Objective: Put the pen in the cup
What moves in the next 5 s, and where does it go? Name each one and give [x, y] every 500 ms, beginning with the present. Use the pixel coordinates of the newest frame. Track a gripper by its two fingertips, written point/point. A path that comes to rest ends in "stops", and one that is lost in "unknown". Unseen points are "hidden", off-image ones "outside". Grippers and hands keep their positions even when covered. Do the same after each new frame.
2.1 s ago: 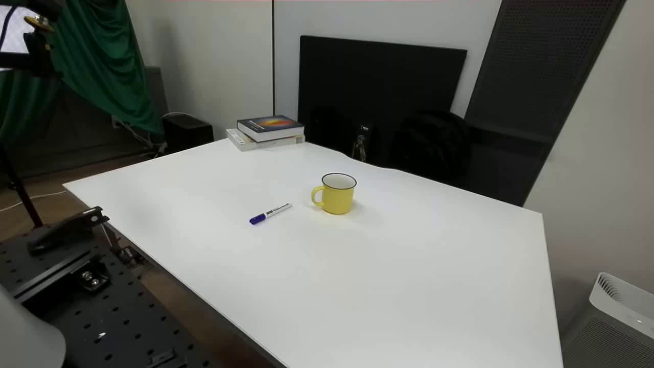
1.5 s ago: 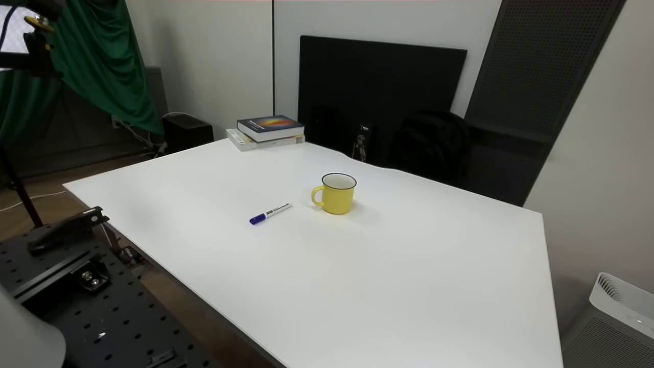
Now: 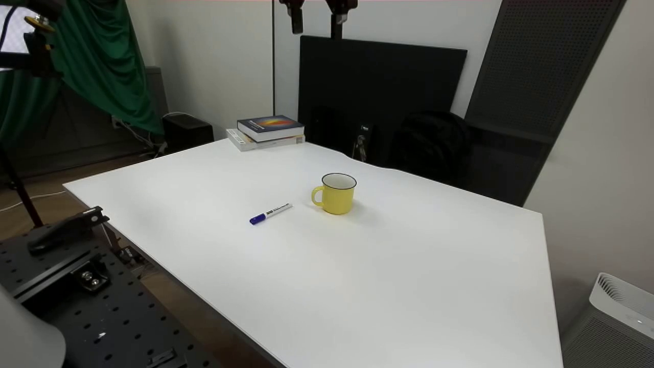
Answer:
gripper: [337, 39]/[301, 33] [344, 76]/[309, 70] [343, 82]/[310, 75] [342, 85]/[308, 77] [323, 123]/[295, 113] [301, 150]/[277, 139] [295, 167]/[273, 156] [289, 187]/[267, 176] [292, 200]/[271, 188] [293, 204]/[272, 193] [294, 209]/[274, 197]

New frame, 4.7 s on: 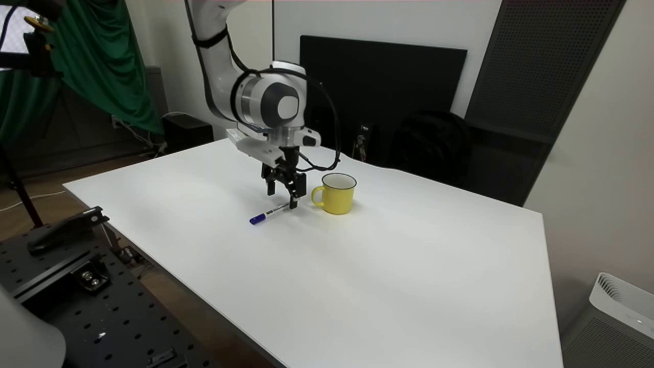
white pen with blue cap: [271, 214] [271, 214] [271, 214] [276, 216] [287, 210] [299, 179] [312, 150] [341, 141] [355, 152] [345, 157] [340, 156]
gripper: [294, 207]/[273, 195] [294, 211]/[274, 198] [290, 213]/[277, 205] [292, 213]/[288, 211] [304, 208]/[300, 206] [299, 177]/[295, 176] [325, 146]/[320, 145] [355, 131]/[350, 130] [368, 140]/[363, 138] [358, 145]/[354, 143] [352, 143]/[348, 142]

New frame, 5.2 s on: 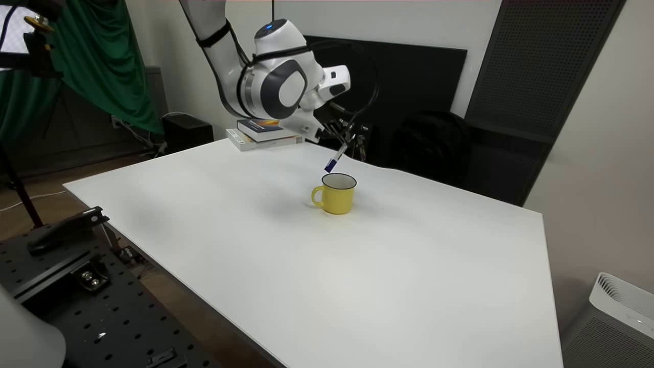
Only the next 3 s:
white pen with blue cap: [338, 155] [342, 163] [345, 180] [346, 185] stops
gripper: [351, 143]/[347, 141] [355, 149]/[351, 148] [360, 156]/[350, 153] [360, 169]/[339, 161] [364, 153]/[339, 147] [348, 140]/[320, 134] [338, 139]/[310, 132]

